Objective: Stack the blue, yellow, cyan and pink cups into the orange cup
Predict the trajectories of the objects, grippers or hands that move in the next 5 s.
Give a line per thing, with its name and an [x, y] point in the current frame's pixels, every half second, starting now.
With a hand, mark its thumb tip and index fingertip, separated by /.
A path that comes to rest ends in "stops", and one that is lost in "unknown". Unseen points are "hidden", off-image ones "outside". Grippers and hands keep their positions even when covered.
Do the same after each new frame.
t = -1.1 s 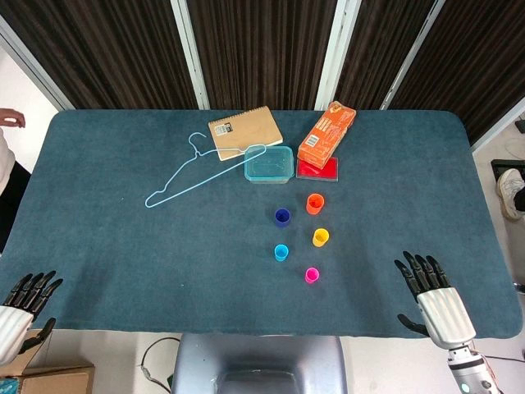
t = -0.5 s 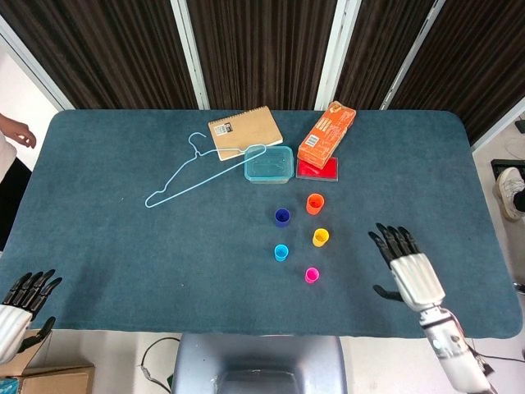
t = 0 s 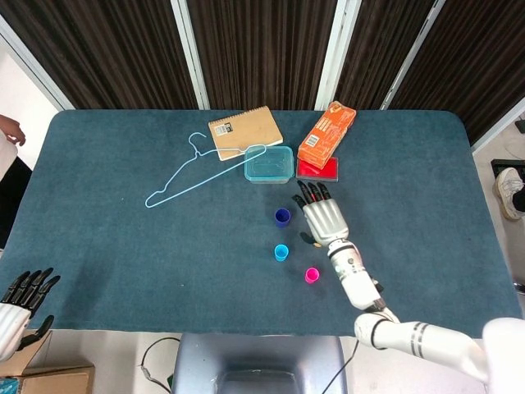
dark blue cup: [282, 218] [282, 218] [281, 212] [318, 191] [316, 199] stops
yellow cup: [321, 237] [321, 237] [321, 237] [321, 237] [321, 237] [321, 237] [321, 237] [321, 221] [320, 199] [316, 201] [316, 201]
right robot hand: [301, 234]/[293, 197] [289, 229]/[282, 200] [284, 220]/[282, 195] [320, 199]/[320, 176] [320, 212]/[318, 186] [328, 238]/[319, 207] [328, 244]/[321, 222] [324, 228]/[321, 207] [322, 208]/[321, 182] [317, 213]/[314, 176] [299, 256]/[286, 219]

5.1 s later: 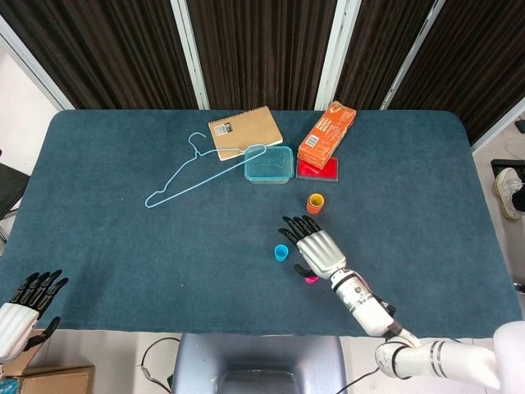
cyan cup: [281, 253] [282, 252] [289, 229] [302, 208] [315, 199] stops
pink cup: [312, 276] [312, 276] [312, 276] [312, 276] [312, 276] [312, 276] [312, 276] [311, 270] [309, 239] [318, 191] [315, 197]
right robot hand: [295, 266]/[279, 230] [285, 262]/[276, 238] [289, 237]/[286, 216] [301, 216]/[299, 195] [314, 208]/[313, 185] [317, 251]/[307, 220] [320, 284]/[306, 260] [315, 277]/[306, 258] [312, 246]/[307, 227] [318, 199]/[317, 179] [315, 205]/[314, 180]

